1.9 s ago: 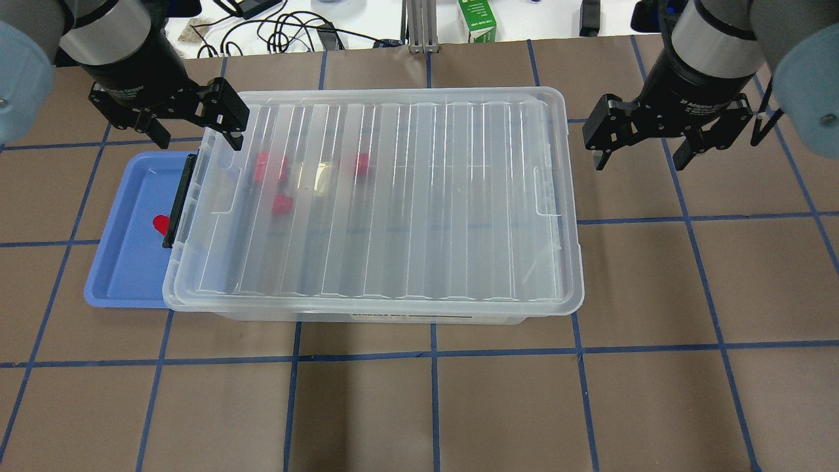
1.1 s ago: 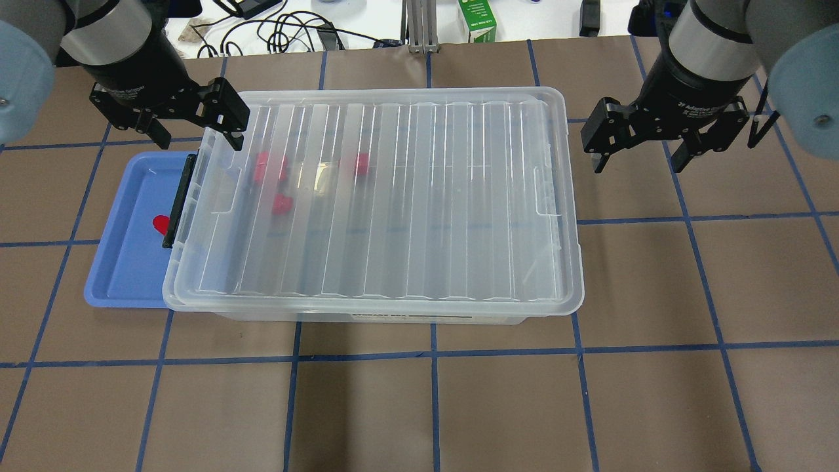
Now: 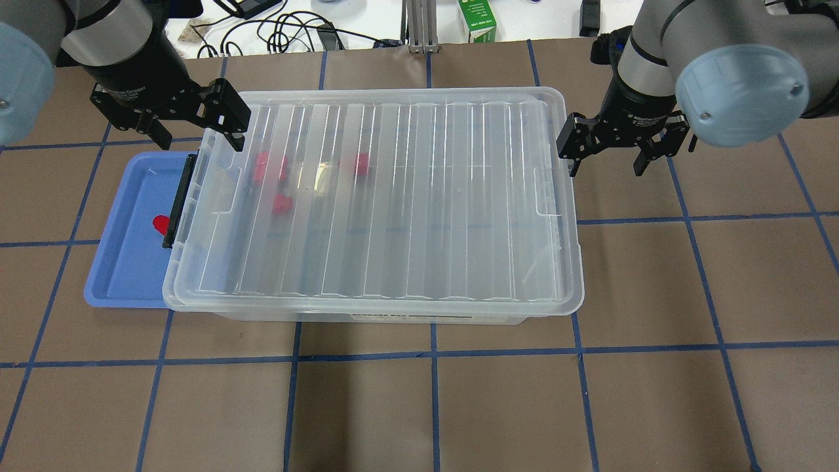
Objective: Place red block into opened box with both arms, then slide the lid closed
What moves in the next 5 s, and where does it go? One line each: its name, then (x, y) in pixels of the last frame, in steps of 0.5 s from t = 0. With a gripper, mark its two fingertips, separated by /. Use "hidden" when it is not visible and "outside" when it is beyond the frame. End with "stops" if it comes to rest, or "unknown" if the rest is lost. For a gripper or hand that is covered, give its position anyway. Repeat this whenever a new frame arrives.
clear plastic lid: (380, 201) (380, 201) (381, 201) (387, 200) (404, 198) (422, 196) (439, 196) (456, 195) (472, 195) (488, 195) (502, 195)
robot's left gripper: (172, 144)/(239, 145) (172, 144)/(239, 146) (176, 148)/(241, 151) (184, 154)/(249, 157) (193, 152)/(255, 152) (196, 157)/(258, 156) (186, 162)/(249, 161) (125, 166)/(188, 153) (78, 189)/(132, 170) (100, 204)/(145, 186) (121, 218)/(162, 195)
robot's right gripper: (574, 172)/(635, 171) (567, 181)/(624, 181) (564, 185)/(621, 185) (566, 186)/(621, 184) (583, 182)/(638, 179) (593, 179)/(648, 176) (610, 176)/(664, 172) (630, 174)/(684, 169) (649, 172)/(703, 168) (661, 174)/(715, 167) (678, 175)/(731, 168)

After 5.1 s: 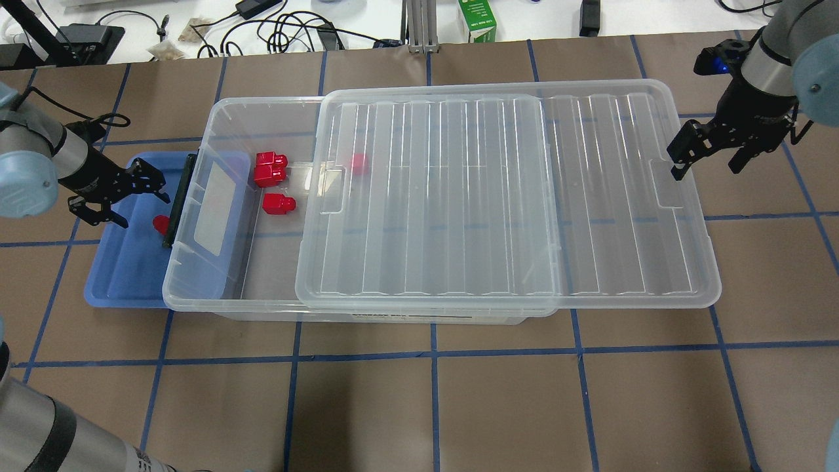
red block: (163, 226) (162, 226) (158, 228) (129, 204) (161, 198) (222, 199) (244, 225) (260, 244) (265, 249) (271, 254) (279, 258)
robot's left gripper: (128, 224)/(167, 201) (145, 241)/(182, 217) (157, 237)/(176, 225) (132, 214)/(148, 205) (130, 176)/(150, 168) (217, 199)/(237, 196) (247, 231)/(265, 228) (258, 244)/(276, 242) (264, 246)/(281, 245) (268, 253)/(285, 253) (257, 247)/(291, 245)
robot's right gripper: (679, 175)/(732, 168) (682, 162)/(739, 156) (682, 146)/(750, 145) (684, 150)/(755, 149) (670, 152)/(741, 149) (665, 154)/(736, 151) (664, 158)/(734, 154) stops

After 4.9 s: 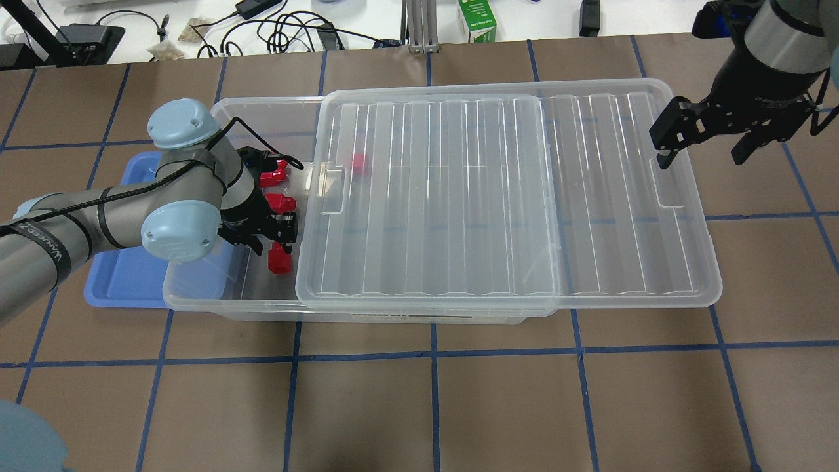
clear plastic lid: (506, 195) (506, 195) (506, 195) (506, 195) (506, 195) (506, 195) (504, 195) (497, 195) (467, 195) (429, 196) (411, 197)
robot's left gripper: (265, 251)/(288, 250) (236, 228)/(284, 227) (197, 180)/(256, 180) (179, 151)/(248, 154) (173, 150)/(242, 152) (159, 145)/(228, 146) stops
robot's right gripper: (664, 162)/(734, 158) (666, 163)/(735, 159) (678, 161)/(746, 158) (710, 166)/(775, 164) (724, 175)/(784, 173) (715, 188)/(772, 187) (705, 195)/(761, 194) (688, 194)/(744, 194) (659, 192)/(715, 191) (620, 193)/(676, 192) (596, 197)/(652, 195)

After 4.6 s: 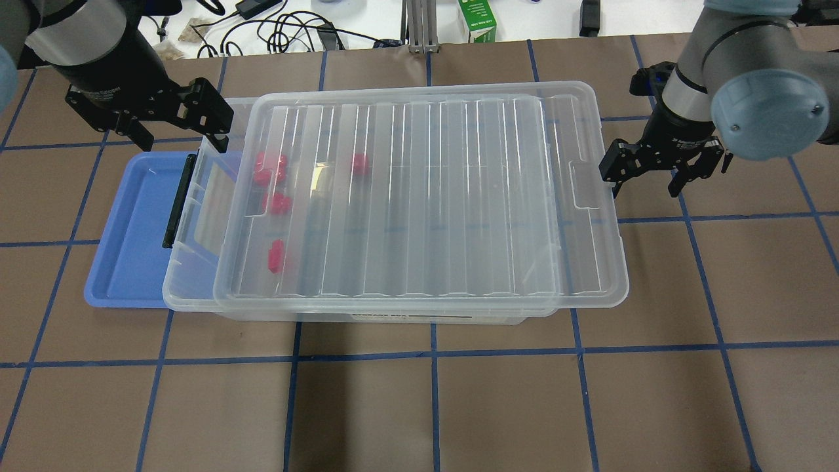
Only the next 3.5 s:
clear plastic lid: (423, 197) (409, 197) (395, 198) (388, 198) stops
robot's right gripper: (614, 194)/(670, 193) (594, 197)/(650, 195) (583, 198)/(639, 195) (581, 196)/(636, 194) (594, 165)/(654, 161) (602, 160)/(671, 161) (593, 172)/(663, 172) (598, 176)/(668, 177)

